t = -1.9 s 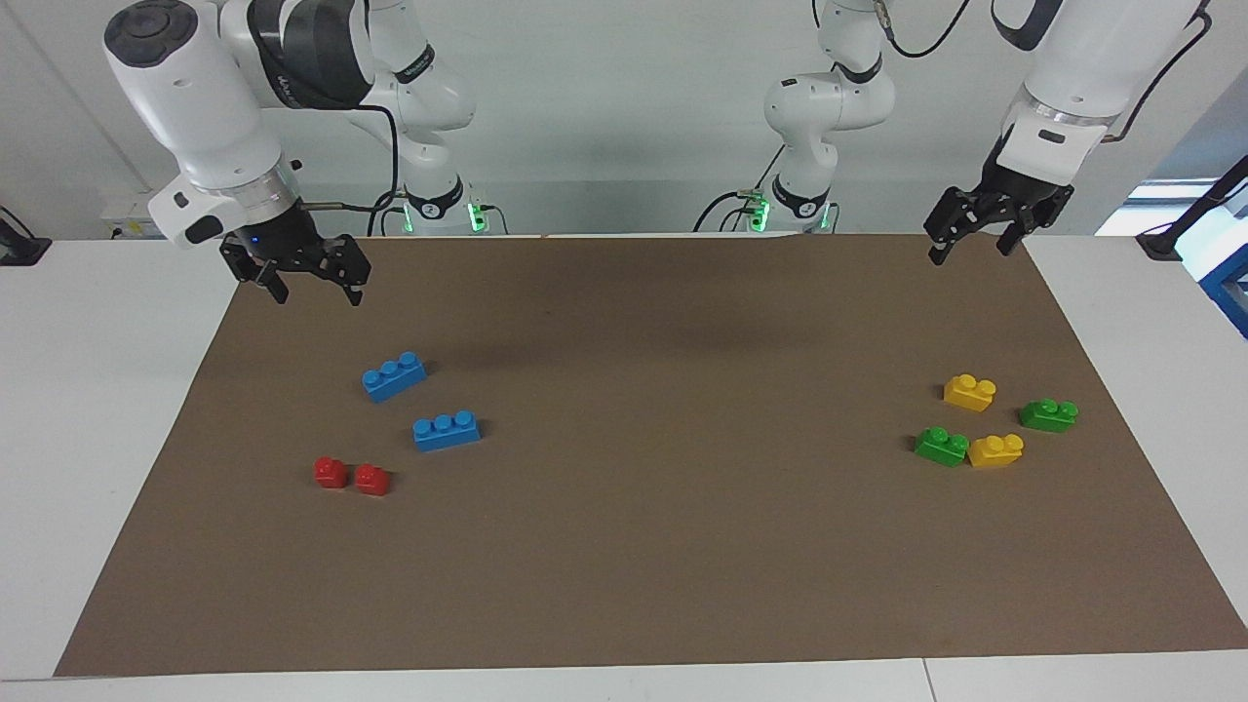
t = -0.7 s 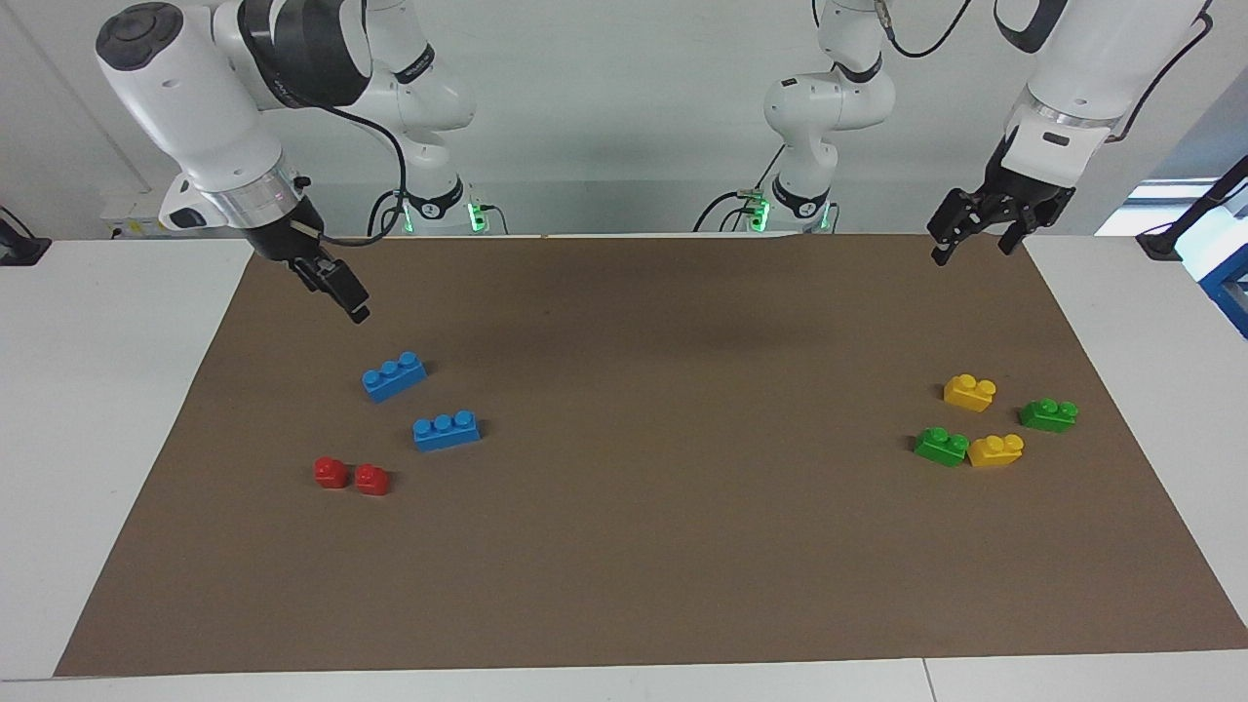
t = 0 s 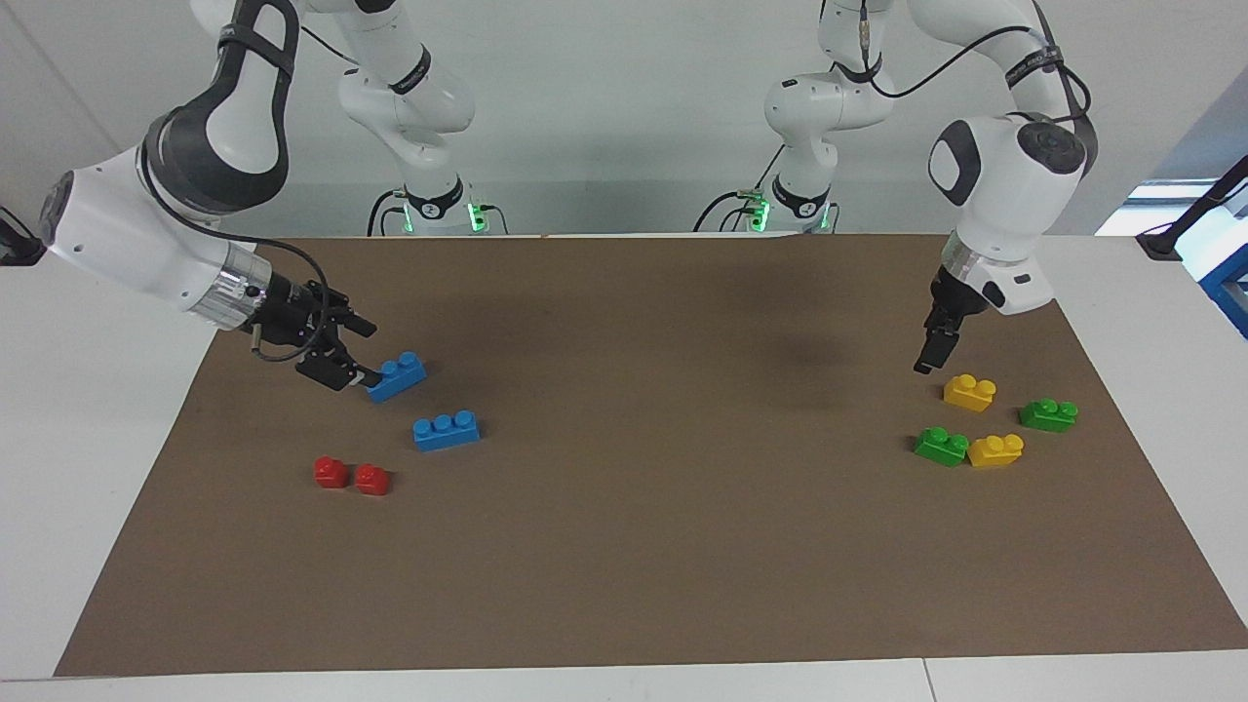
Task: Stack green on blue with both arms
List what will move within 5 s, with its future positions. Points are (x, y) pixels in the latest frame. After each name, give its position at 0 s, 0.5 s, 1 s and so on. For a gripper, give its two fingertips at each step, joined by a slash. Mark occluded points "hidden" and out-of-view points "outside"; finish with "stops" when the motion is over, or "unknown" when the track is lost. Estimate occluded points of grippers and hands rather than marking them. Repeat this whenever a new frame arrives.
green brick: (942, 447) (942, 447) (942, 447) (942, 447) (942, 447) (942, 449) (948, 435) (944, 387) (888, 314) (845, 299) (835, 298)
robot's left gripper: (923, 368)/(932, 328) (933, 402)/(930, 360) (963, 425)/(955, 381) (965, 459)/(957, 413) (965, 473)/(956, 427) (960, 468)/(954, 443) (958, 462)/(955, 445) (957, 392)/(956, 374) (908, 327)/(907, 309) (859, 313)/(856, 294) (853, 312)/(849, 294)
robot's right gripper: (372, 333)/(378, 379) (379, 357)/(384, 401) (390, 375)/(394, 422) (413, 381)/(418, 431) (416, 396)/(422, 445) (419, 412)/(423, 462) (422, 417)/(426, 465) (429, 421)/(433, 468) (435, 414)/(441, 459) (433, 412)/(439, 456) (438, 421)/(442, 440)

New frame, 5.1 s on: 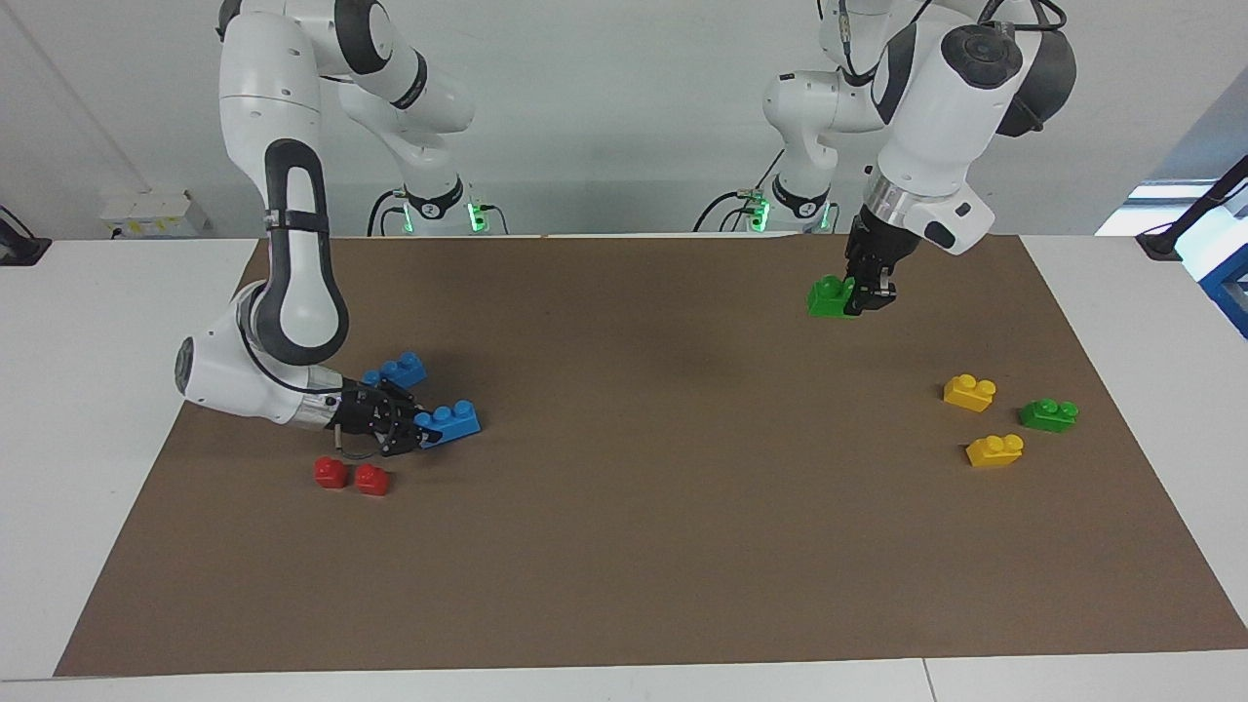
long blue brick: (447, 423) (469, 423) (569, 425) (634, 421) (667, 413) (661, 417) (664, 415) stops
green brick: (835, 298) (835, 298) (835, 299) (837, 300) (837, 300) (801, 314) (710, 345) (673, 370) (679, 383) stops
robot's left gripper: (853, 312)/(849, 294) (854, 312)/(850, 294) (855, 312)/(850, 294) (857, 314)/(852, 296) (857, 314)/(852, 296) (822, 327)/(817, 309) (719, 362)/(717, 345) (687, 389)/(686, 373) (696, 395)/(695, 379) stops
robot's right gripper: (438, 422)/(441, 438) (456, 421)/(459, 437) (554, 420)/(557, 438) (641, 410)/(641, 428) (658, 406)/(659, 423) (653, 410)/(652, 426) (657, 407)/(657, 423) stops

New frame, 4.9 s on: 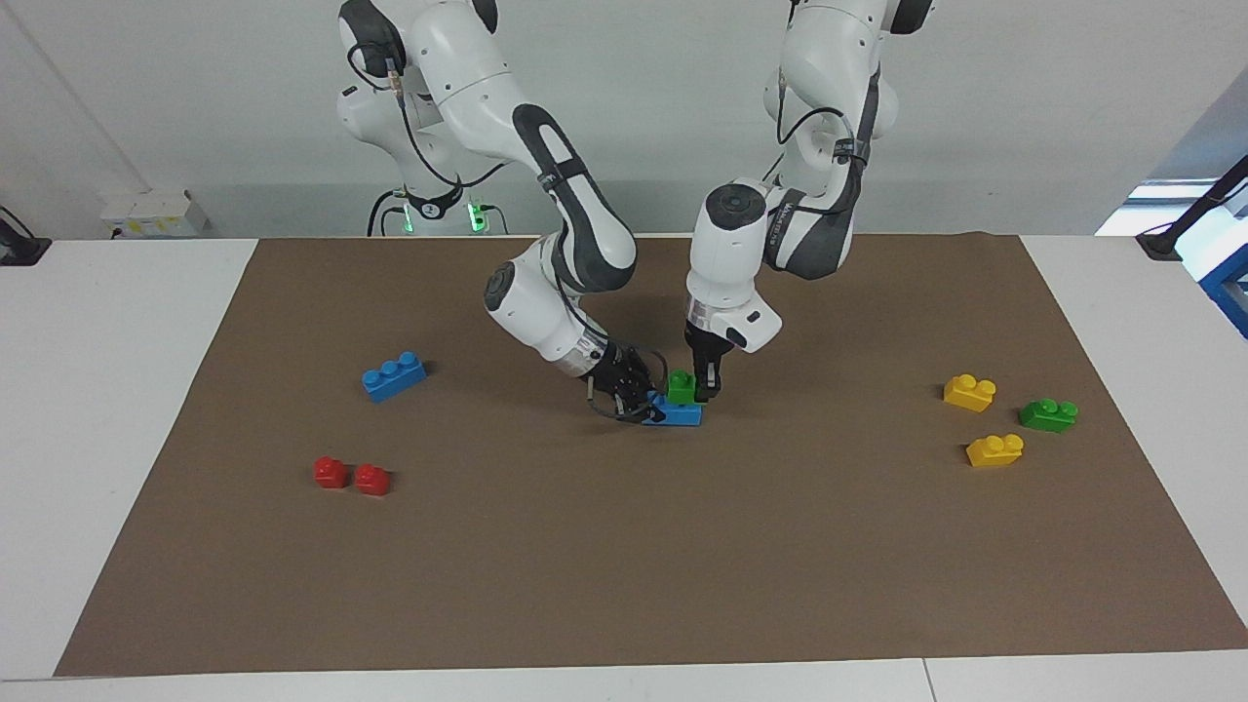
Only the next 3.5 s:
robot's left gripper: (701, 401)/(699, 386) (698, 406)/(696, 391) (712, 415)/(710, 386) (765, 396)/(764, 354) (895, 377)/(910, 338) (941, 322)/(993, 304) (952, 269)/(1014, 259) (949, 263)/(1012, 254)
robot's right gripper: (663, 403)/(664, 418) (664, 402)/(664, 418) (664, 402)/(665, 418) (655, 389)/(656, 427) (619, 389)/(619, 434) (478, 371)/(487, 418) (368, 357)/(398, 390) (261, 317)/(325, 320)

